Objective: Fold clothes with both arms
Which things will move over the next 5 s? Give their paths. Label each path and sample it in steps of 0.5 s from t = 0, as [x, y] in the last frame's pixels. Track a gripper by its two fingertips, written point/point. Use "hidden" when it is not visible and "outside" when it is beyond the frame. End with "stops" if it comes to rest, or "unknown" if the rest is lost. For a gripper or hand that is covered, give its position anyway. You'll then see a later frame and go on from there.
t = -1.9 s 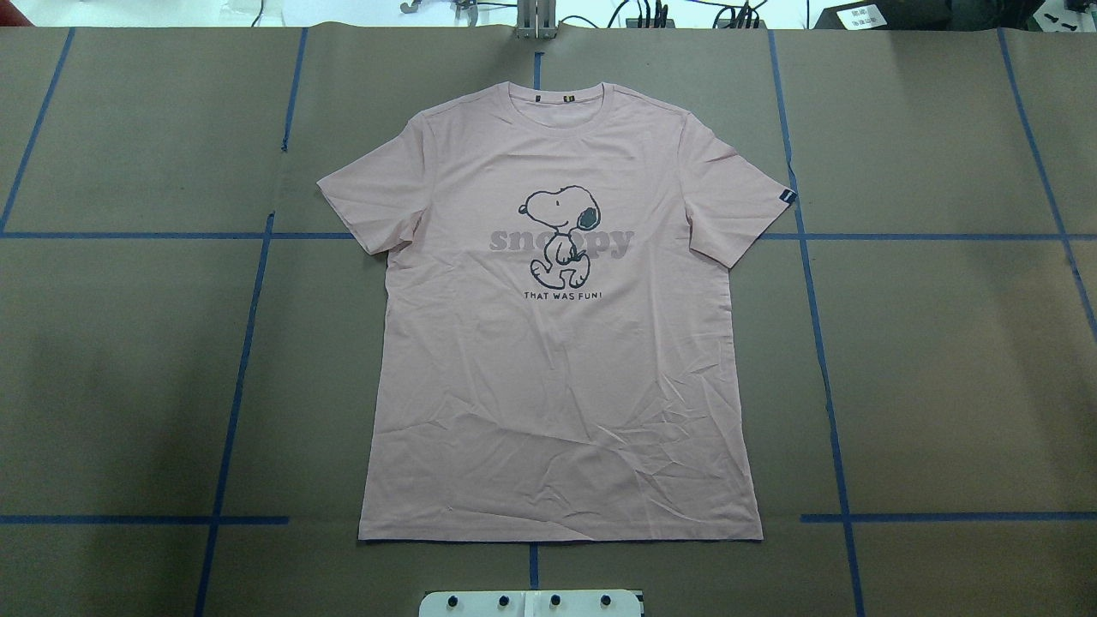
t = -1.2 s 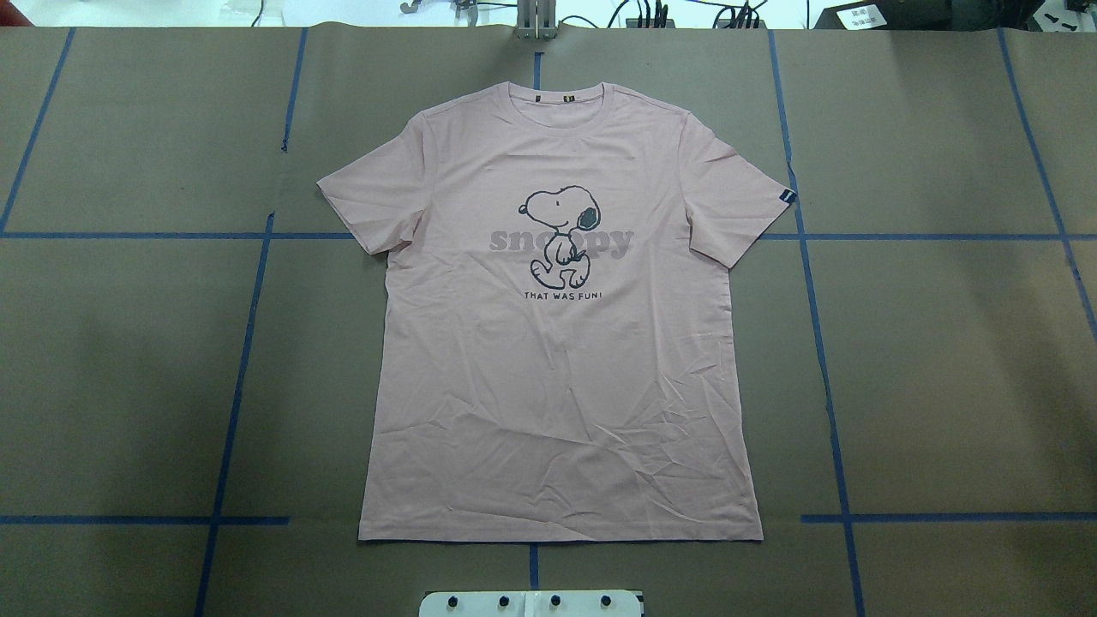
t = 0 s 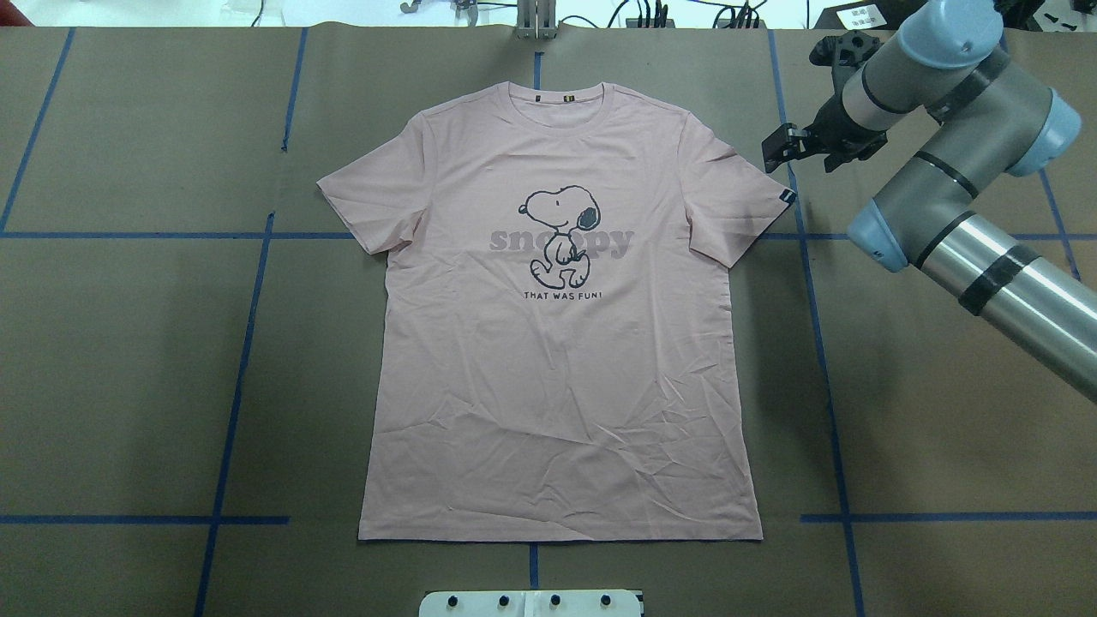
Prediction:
robot's left gripper: outside outside outside outside outside outside outside outside outside/[27, 112] [137, 115]/[197, 122] [265, 164]/[323, 160]
robot's right gripper: [770, 168]/[825, 167] [762, 185]/[816, 183] [764, 195]/[813, 193] [776, 198]/[795, 197] [775, 190]/[776, 190] [729, 165]/[730, 165] [653, 155]/[655, 155] [623, 159]/[624, 159] [588, 166]/[622, 164] [615, 167]/[677, 171] [715, 170]/[779, 175]

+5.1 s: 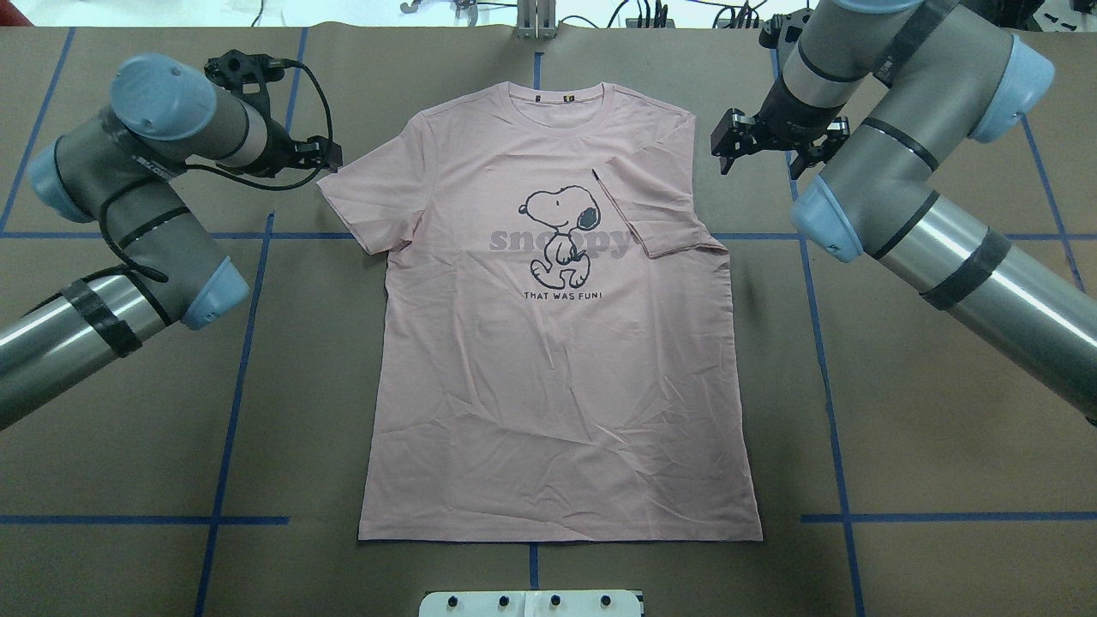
robot's left gripper: [275, 169]/[332, 165] [300, 178]/[352, 176] [310, 183]/[353, 181] [333, 185]/[339, 185] [384, 170]/[385, 170] [484, 169]/[484, 169] [496, 166]/[504, 162] [483, 179]/[538, 160] [392, 233]/[452, 222] [338, 274]/[403, 264] [337, 278]/[403, 268]
robot's right gripper: [723, 171]/[787, 175] [736, 174]/[799, 178] [734, 175]/[798, 179] [732, 175]/[796, 179] [731, 174]/[795, 178] [733, 174]/[797, 178] [731, 176]/[795, 181] [736, 185]/[801, 191] [732, 287]/[795, 298] [712, 425]/[776, 439] [707, 495]/[772, 506]

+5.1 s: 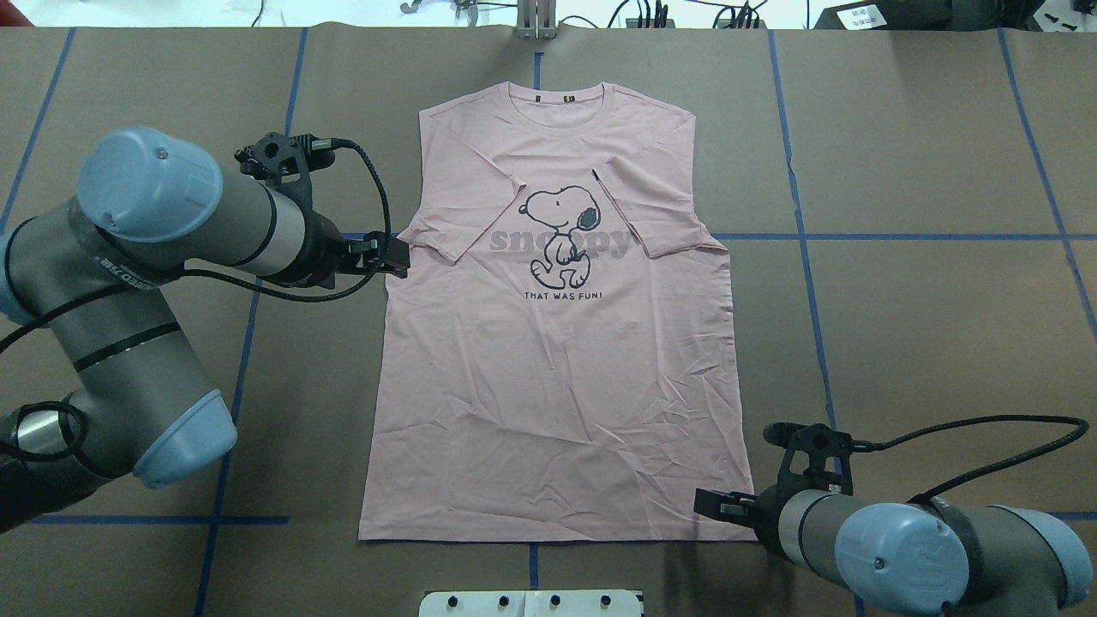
robot's left gripper: [337, 278]/[403, 268] [339, 278]/[405, 268] [340, 278]/[406, 268] [344, 276]/[409, 266] [346, 278]/[411, 268] [336, 338]/[401, 324] [317, 490]/[384, 465] [351, 546]/[416, 517] [355, 532]/[418, 504] [349, 529]/[411, 501] [352, 528]/[407, 503]
robot's right gripper: [707, 498]/[773, 509] [715, 508]/[781, 519] [721, 517]/[781, 526] [730, 525]/[764, 531] [746, 516]/[747, 516] [748, 501]/[749, 501] [744, 496]/[746, 496] stops

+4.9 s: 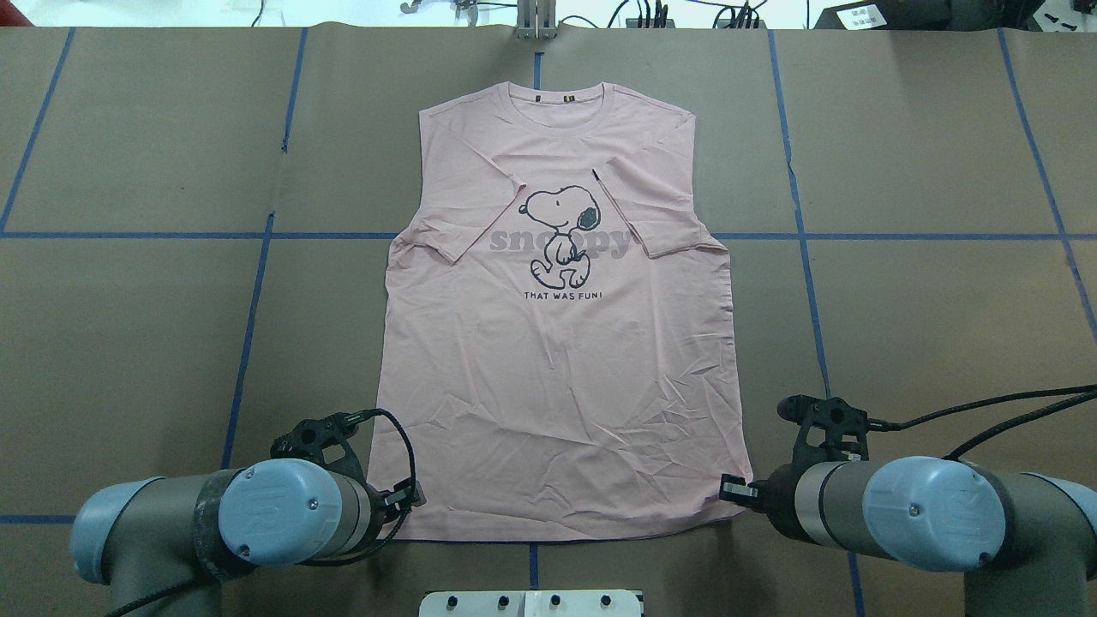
pink Snoopy T-shirt: [559, 322] [559, 322] [559, 322] [557, 340] [554, 372] [550, 399] [547, 347] [544, 295] [546, 277] [546, 269] [545, 267]
robot's left gripper: [351, 528]/[408, 503] [373, 521]/[392, 512] [382, 516]/[383, 515] [376, 518]/[378, 517] [351, 550]/[353, 550] [334, 582]/[336, 582] [345, 415]/[347, 414] [355, 262]/[356, 262] [363, 202]/[365, 202] [367, 178]/[368, 178] [379, 171]/[381, 170]
robot's right gripper: [739, 496]/[740, 496] [739, 496]/[740, 496] [739, 496]/[741, 496] [749, 508]/[750, 508] [771, 570]/[772, 570] [773, 560]/[774, 560] [762, 379]/[764, 379] [715, 226]/[717, 226] [721, 177]/[722, 177] [716, 169]/[717, 169] [710, 163]/[711, 163]

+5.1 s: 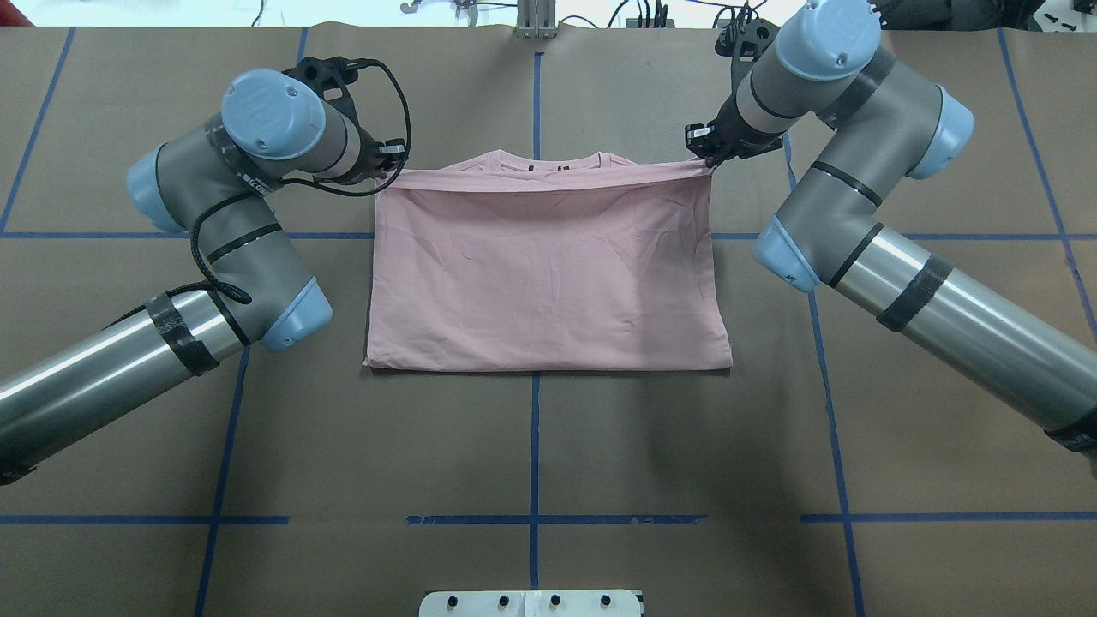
pink Snoopy T-shirt: [545, 267] [545, 267] [545, 267] [545, 267] [545, 267] [545, 267] [545, 267] [545, 267] [570, 292] [630, 365] [662, 418]
robot's left gripper: [380, 171]/[381, 171] [381, 173]/[382, 173] [378, 176]/[390, 172] [356, 177]/[413, 162] [368, 175]/[427, 158] [379, 187]/[436, 168] [382, 188]/[440, 169] [380, 190]/[438, 172] [383, 192]/[441, 173] [395, 200]/[453, 181] [410, 222]/[469, 201]
robot's right gripper: [709, 162]/[711, 162] [704, 156]/[705, 156] [698, 161]/[710, 161] [680, 172]/[731, 172] [692, 276]/[751, 287] [689, 322]/[748, 339] [692, 335]/[744, 351] [713, 348]/[716, 349] [741, 392]/[742, 392] [785, 526]/[786, 526] [786, 588]/[808, 593]

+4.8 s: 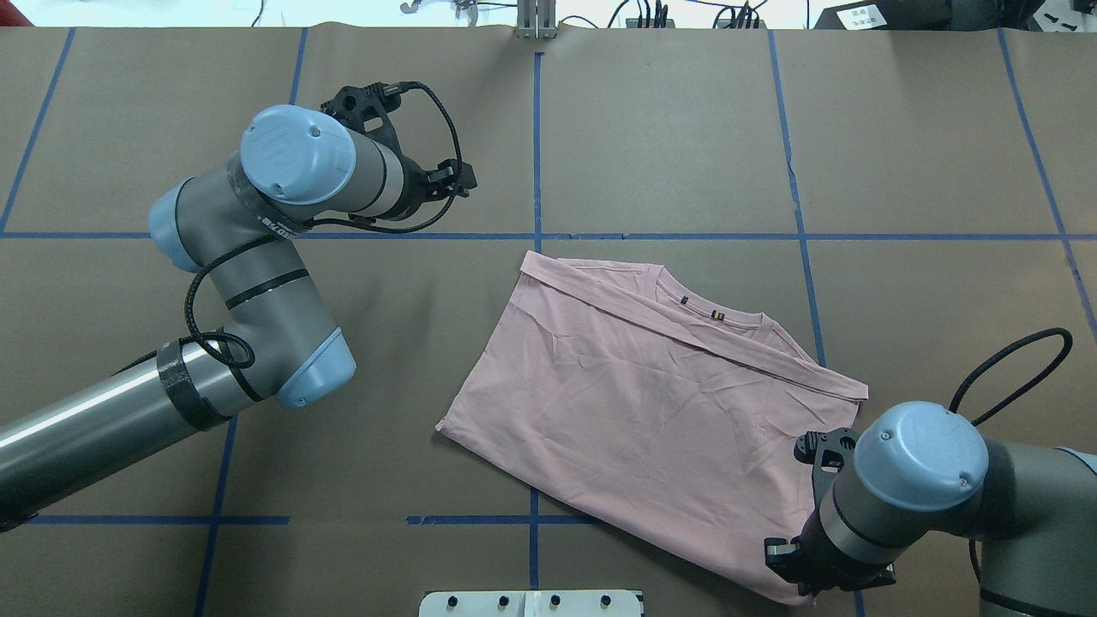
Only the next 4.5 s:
pink Snoopy T-shirt: [662, 416] [662, 420] [662, 420] [662, 420] [662, 420] [662, 420] [658, 412] [622, 386] [586, 352] [560, 315]
robot's left gripper: [405, 209]/[463, 189] [406, 281]/[466, 253] [418, 413]/[474, 378] [426, 443]/[482, 408] [425, 443]/[478, 411] [447, 426]/[457, 420] [451, 398]/[452, 398] [422, 304]/[423, 304] [428, 201]/[429, 201] [450, 145]/[451, 144]
robot's right gripper: [803, 585]/[805, 585] [747, 521]/[802, 538] [724, 410]/[796, 439] [715, 388]/[785, 418] [714, 386]/[784, 416] [715, 384]/[785, 414] [717, 379]/[787, 410] [721, 369]/[791, 401] [723, 354]/[793, 383] [714, 346]/[783, 375]

